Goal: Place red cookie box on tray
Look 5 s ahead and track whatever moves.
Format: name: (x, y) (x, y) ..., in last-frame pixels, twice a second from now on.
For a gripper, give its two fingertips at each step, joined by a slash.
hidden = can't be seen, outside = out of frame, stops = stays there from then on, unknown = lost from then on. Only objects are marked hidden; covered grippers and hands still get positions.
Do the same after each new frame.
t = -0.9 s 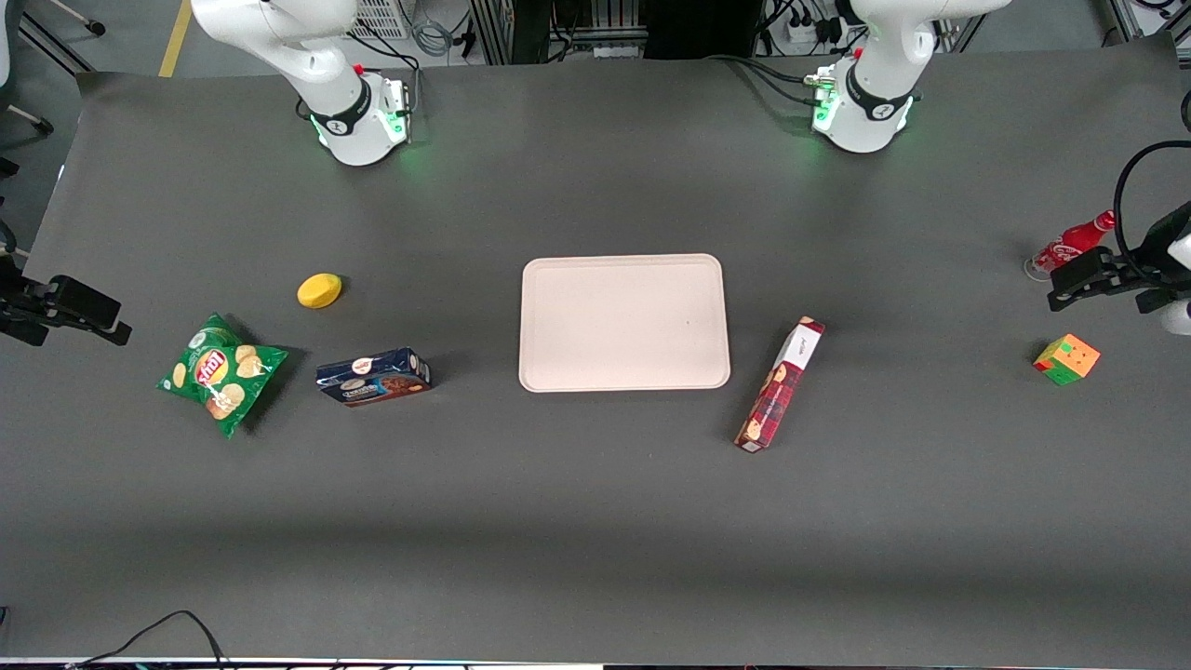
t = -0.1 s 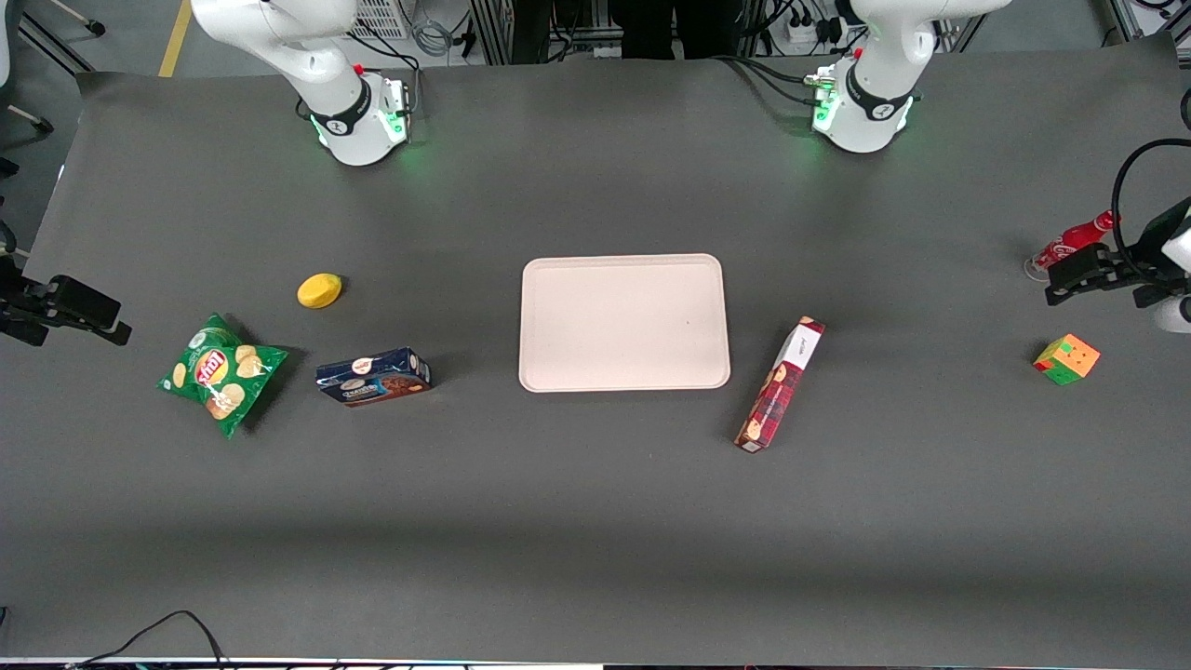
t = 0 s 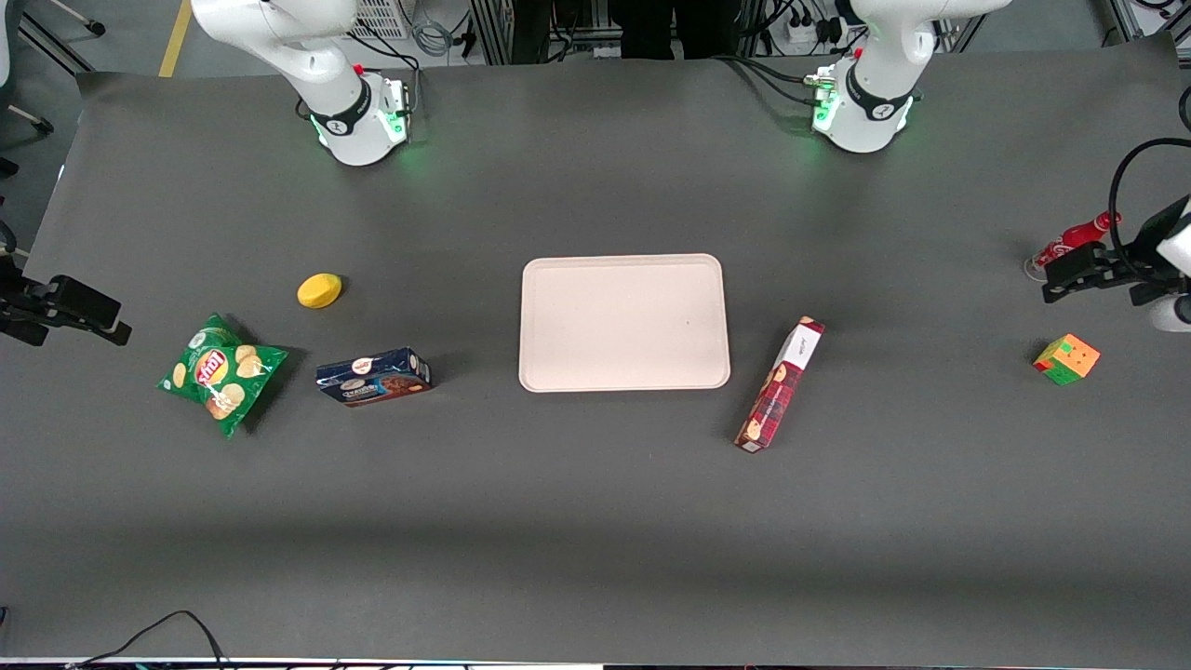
red cookie box: (780, 383) (780, 383) (780, 383) (780, 383) (780, 383) (780, 383) (780, 383) (780, 383) (797, 390) (817, 394) (768, 361)
gripper: (1048, 296)/(1129, 297) (930, 276)/(1006, 293) (873, 257)/(944, 281) (808, 303)/(869, 327) (775, 332)/(827, 356) (765, 358)/(815, 382) (760, 367)/(808, 385) (753, 375)/(794, 392) (779, 396)/(793, 402) (823, 393)/(839, 398) (764, 342)/(780, 343)

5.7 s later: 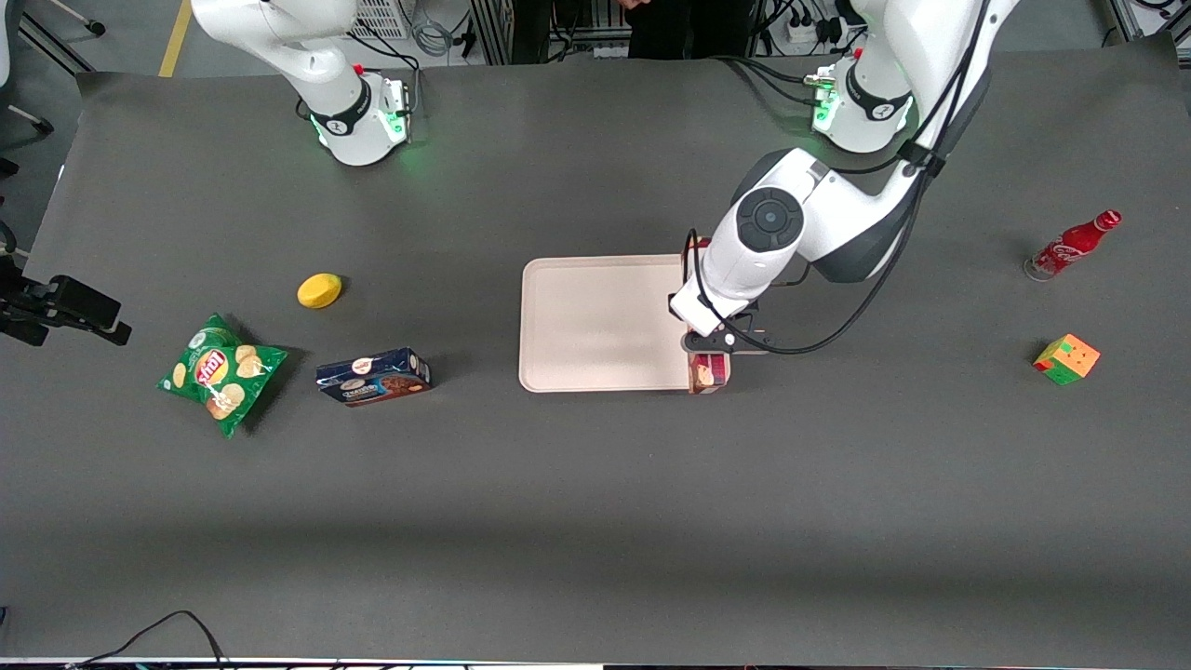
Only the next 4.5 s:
gripper: (695, 321)/(709, 321) (692, 328)/(705, 327) (684, 318)/(697, 318) (683, 313)/(695, 313) (685, 319)/(698, 319) (681, 322)/(705, 323) (671, 330)/(720, 330) (694, 335)/(750, 336) (803, 312)/(872, 320) (961, 290)/(1048, 297)

